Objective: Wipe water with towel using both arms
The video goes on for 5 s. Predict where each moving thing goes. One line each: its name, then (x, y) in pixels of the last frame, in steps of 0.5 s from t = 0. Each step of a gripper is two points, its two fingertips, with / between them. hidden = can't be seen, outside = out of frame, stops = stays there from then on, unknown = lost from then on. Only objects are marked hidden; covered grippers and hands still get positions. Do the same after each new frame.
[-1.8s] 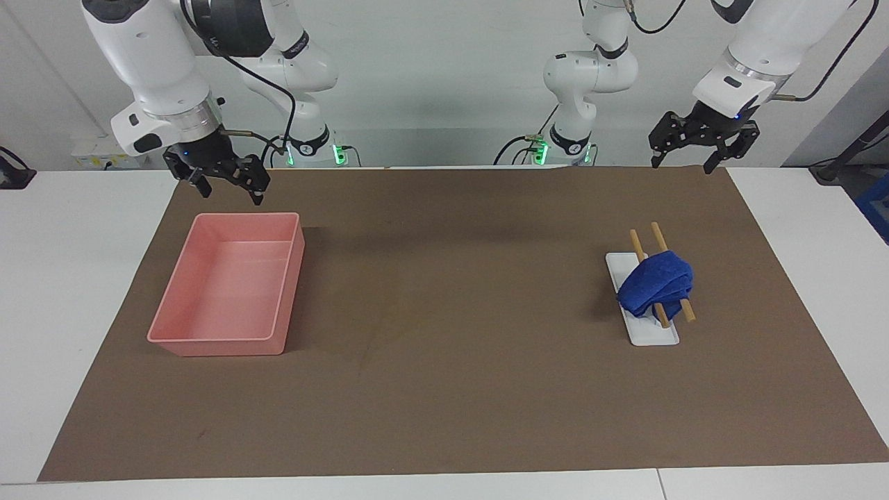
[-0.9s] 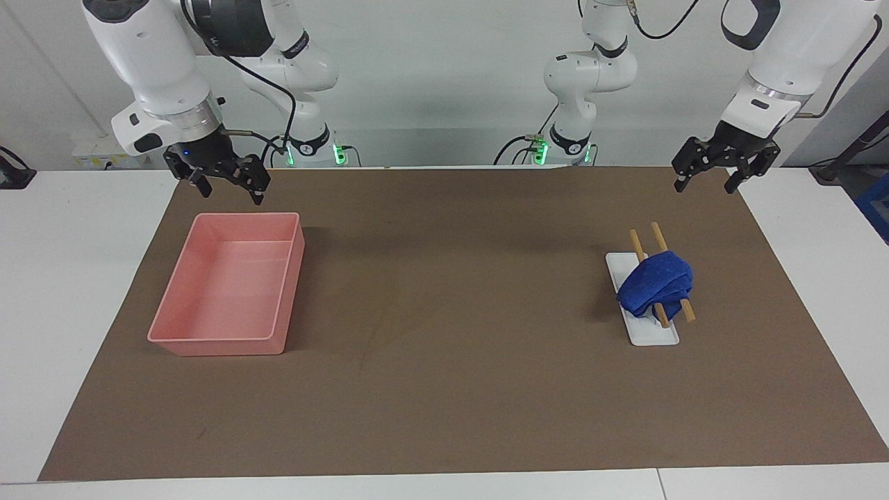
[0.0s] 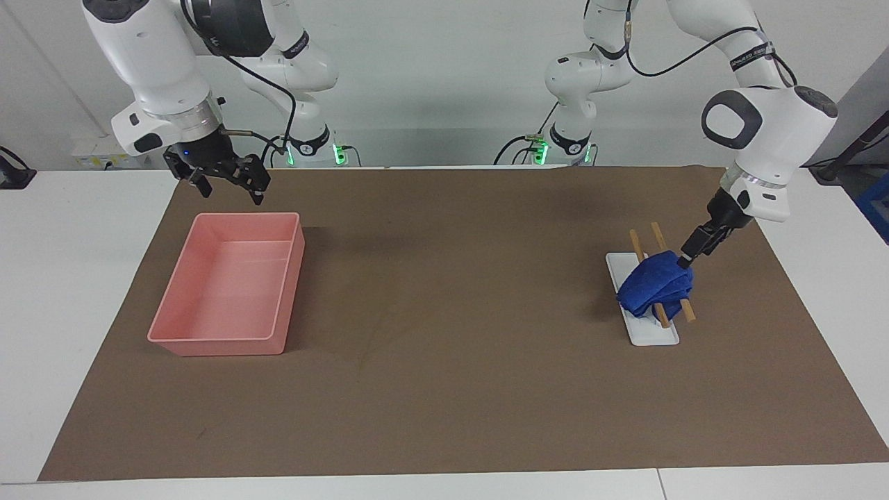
blue towel: (656, 283) (656, 283) (656, 283) (658, 285) (661, 285) (663, 266) (637, 237) (568, 215) (510, 204) (474, 205) (466, 202)
robot's left gripper: (686, 266)/(708, 252) (684, 274)/(700, 258) (679, 283)/(692, 266) (681, 284)/(687, 275) (688, 280)/(690, 277) (692, 264)/(694, 261) (666, 229)/(667, 226) (595, 212)/(595, 208) (535, 200)/(534, 195) (494, 202)/(493, 197) (493, 201)/(491, 196)
robot's right gripper: (210, 194)/(258, 201) (210, 194)/(258, 201) (210, 194)/(258, 201) (210, 194)/(258, 201) (210, 194)/(258, 201) (210, 194)/(258, 201) (210, 194)/(258, 201) (251, 191)/(296, 195) (328, 179)/(373, 175) (392, 169)/(435, 153) (421, 177)/(464, 149)

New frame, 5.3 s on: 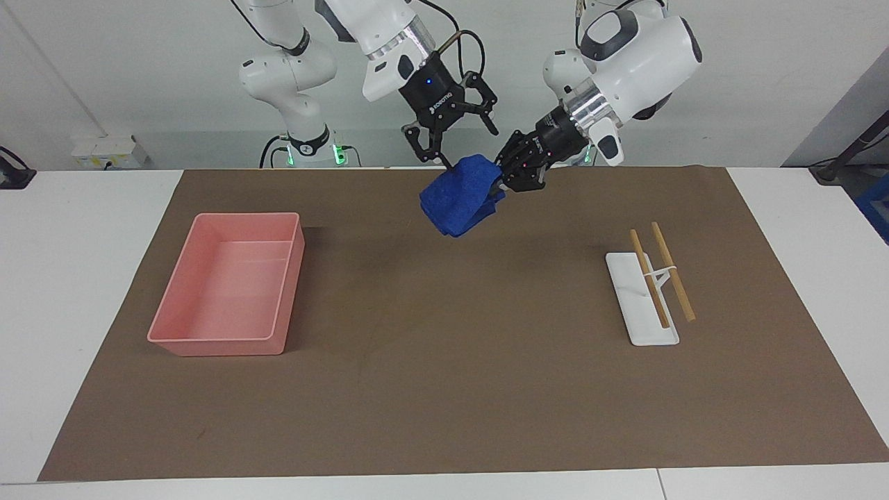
blue towel: (463, 196) (482, 183) (479, 182) (474, 186) (468, 190) (441, 194) (419, 191) (408, 196) (409, 212) (406, 220) (398, 230)
robot's left gripper: (488, 194)/(486, 188) (509, 184)/(508, 178) (501, 179)/(500, 174) (496, 179)/(495, 173) (495, 179)/(494, 165) (530, 196)/(528, 167) (604, 224)/(598, 200) (639, 229)/(657, 214) (639, 211)/(680, 206) (644, 173)/(690, 172) (643, 178)/(689, 177)
robot's right gripper: (453, 170)/(493, 136) (443, 187)/(481, 158) (463, 189)/(495, 161) (477, 181)/(482, 177) (469, 186)/(474, 182) (440, 193)/(445, 190) (414, 184)/(418, 182) (400, 193)/(405, 193) (400, 213)/(404, 214) (397, 223)/(402, 223) (386, 236)/(390, 237)

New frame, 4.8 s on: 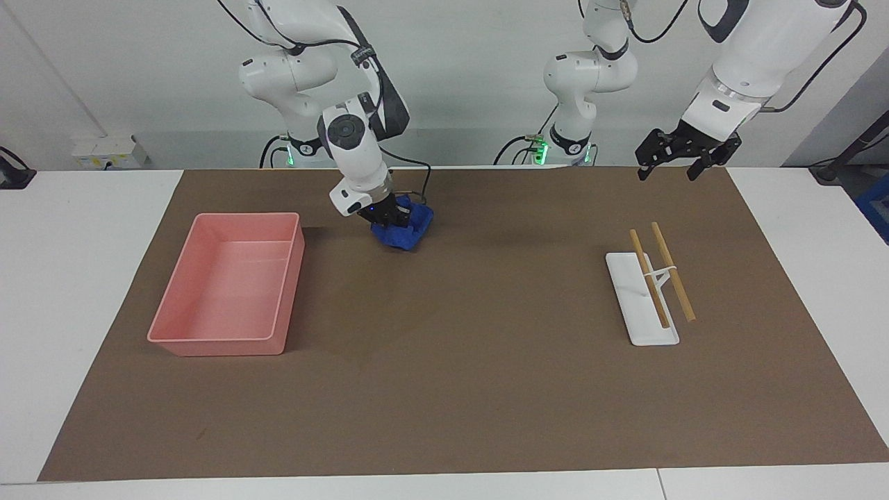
blue towel: (401, 225) (390, 240) (386, 265) (380, 285) (378, 298) (382, 295) (393, 278) (374, 253) (321, 253) (271, 268) (249, 287)
robot's right gripper: (391, 231)/(395, 231) (378, 248)/(382, 248) (372, 276)/(377, 276) (363, 294)/(368, 294) (362, 310)/(366, 310) (368, 307)/(372, 307) (381, 289)/(386, 289) (366, 252)/(371, 251) (301, 250)/(306, 250) (238, 270)/(242, 271) (226, 290)/(231, 291)

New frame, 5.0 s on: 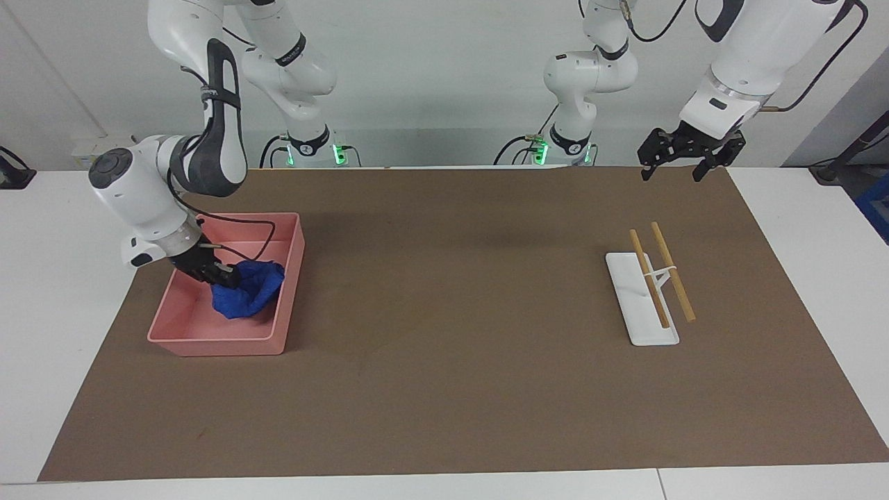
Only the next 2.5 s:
robot's right gripper: (226, 291)/(231, 291) (220, 287)/(237, 290) (211, 244)/(251, 251) (204, 191)/(251, 198) (195, 170)/(244, 177) (202, 172)/(250, 179)

